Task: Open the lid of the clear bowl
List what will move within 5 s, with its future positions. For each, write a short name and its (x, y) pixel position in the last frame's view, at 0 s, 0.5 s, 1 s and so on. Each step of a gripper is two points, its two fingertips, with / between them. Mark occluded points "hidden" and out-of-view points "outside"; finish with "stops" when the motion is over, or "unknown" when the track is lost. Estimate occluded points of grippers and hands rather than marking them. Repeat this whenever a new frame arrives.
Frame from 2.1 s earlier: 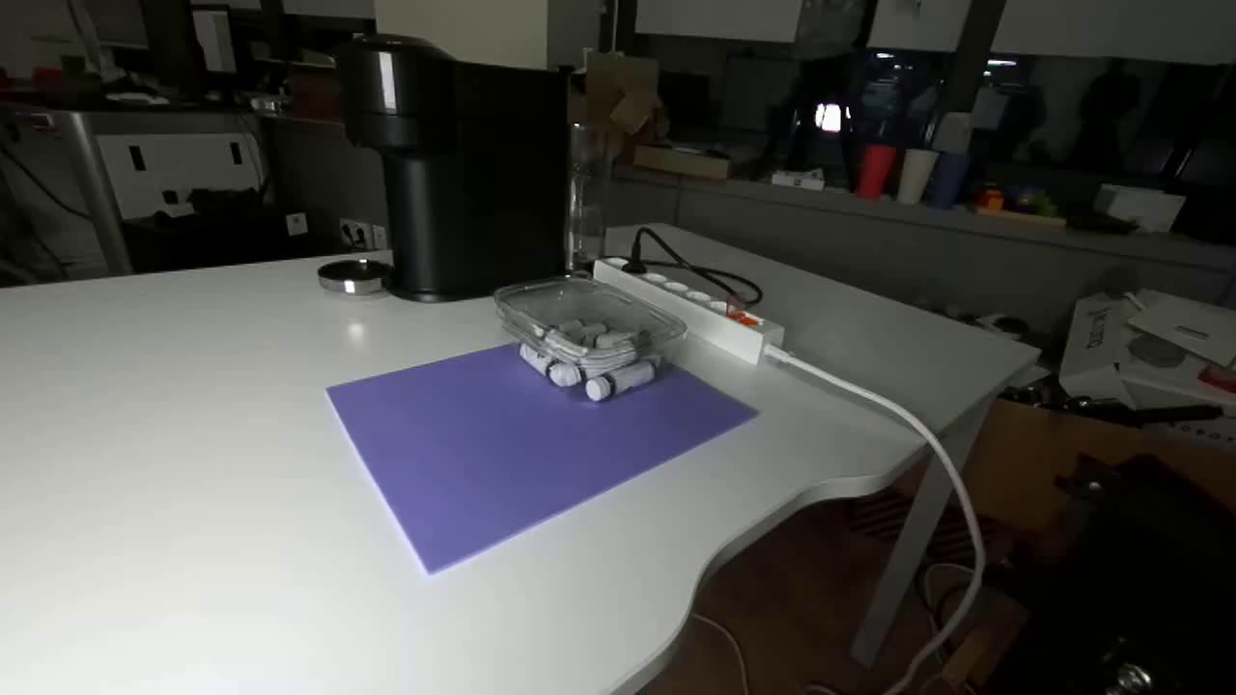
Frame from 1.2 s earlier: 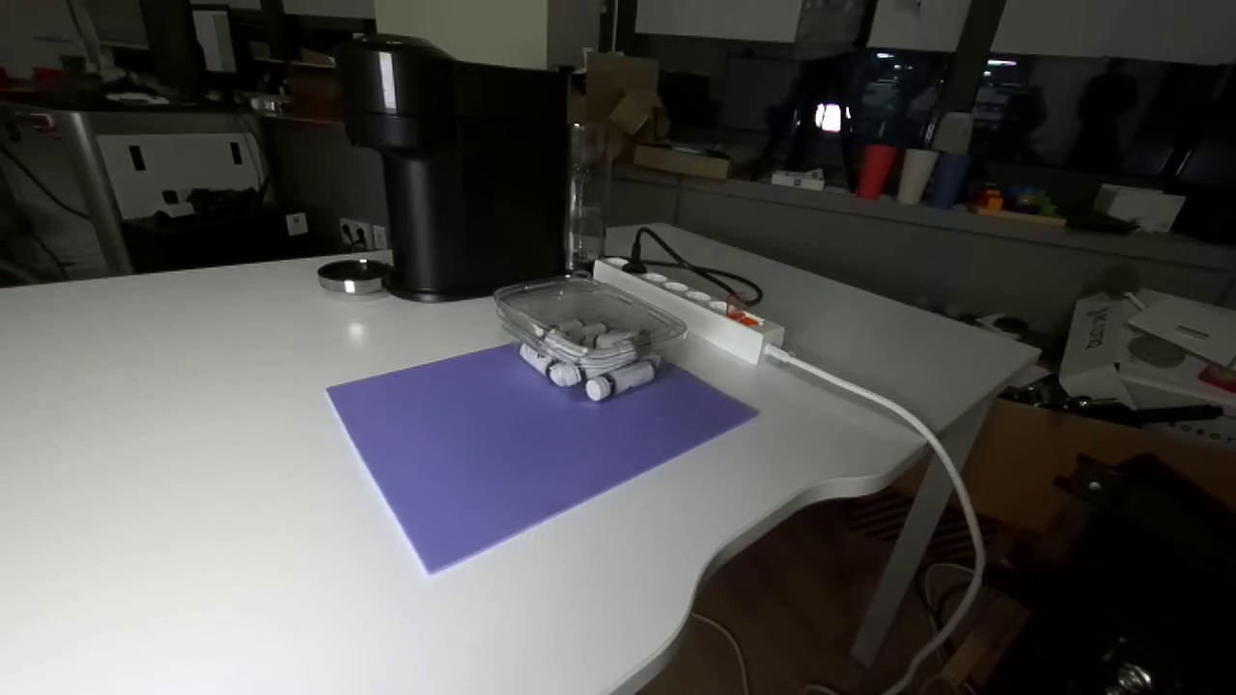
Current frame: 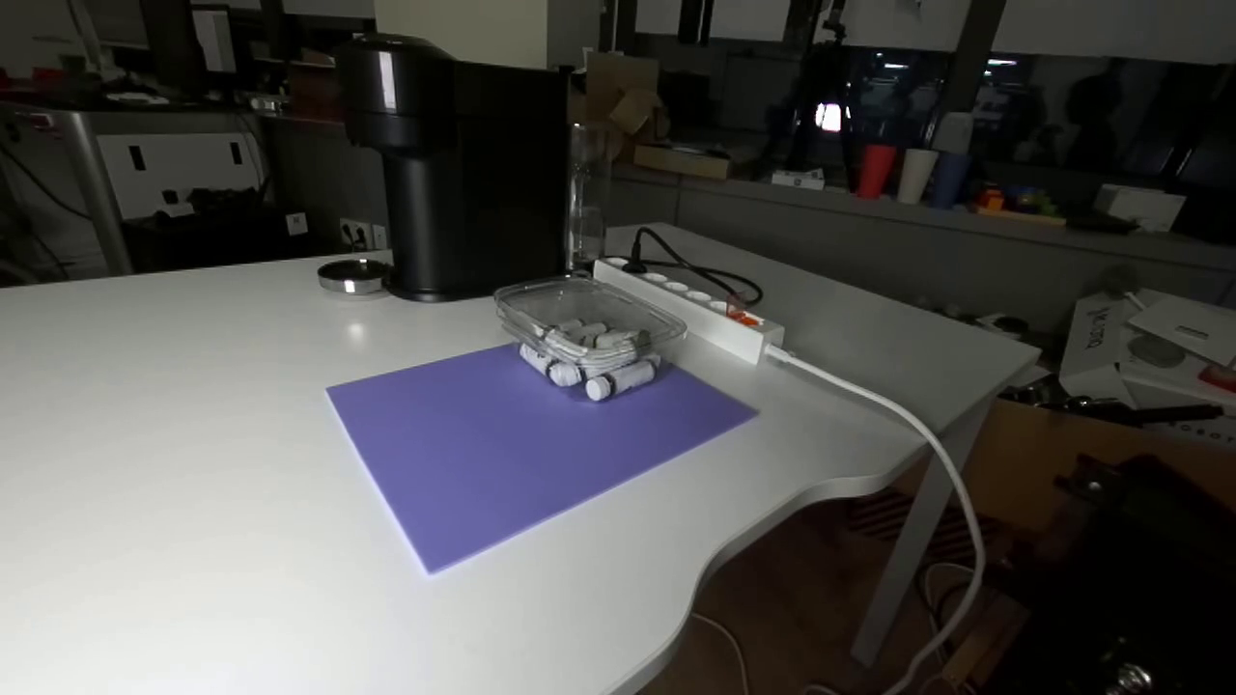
gripper: (788, 49)/(697, 43) (786, 61)/(700, 47) (738, 119)/(676, 100) (710, 191)/(660, 178) (701, 216)/(653, 211) (678, 257)/(633, 265) (644, 270)/(598, 279) (630, 278)/(582, 285) (610, 278)/(561, 287) (604, 273)/(555, 282) (598, 276)/(548, 284)

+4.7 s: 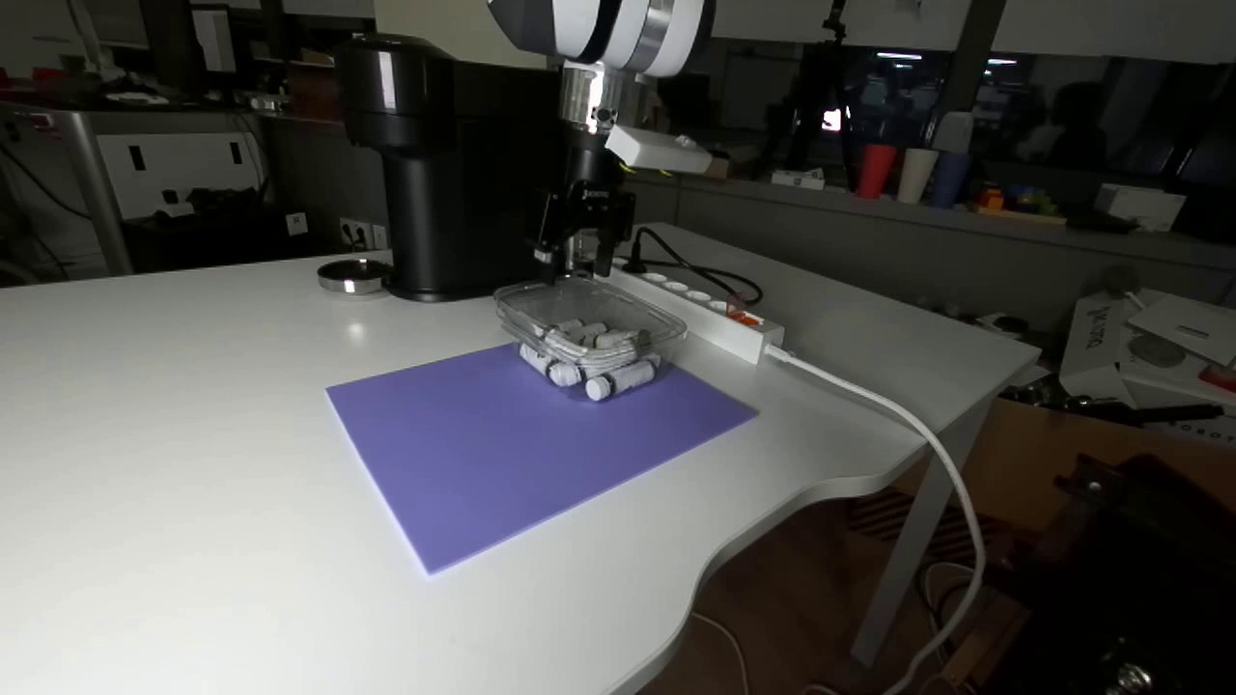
clear plastic lid: (589, 315) (587, 315) (585, 317) (578, 322) (566, 320) (551, 312) (534, 294) (527, 301) (518, 296) (509, 291) (496, 305)
clear bowl with small white bottles: (589, 344) (589, 344) (587, 344) (578, 347) (566, 347) (554, 348) stops
gripper: (601, 273)/(552, 282) (596, 278)/(546, 284) (597, 285)/(548, 289) (593, 292)/(547, 292) (586, 281)/(542, 280) (575, 272)/(533, 265) (561, 288)/(516, 275) (551, 294)/(507, 285) (549, 272)/(494, 279) (549, 246)/(484, 266) (557, 241)/(489, 273)

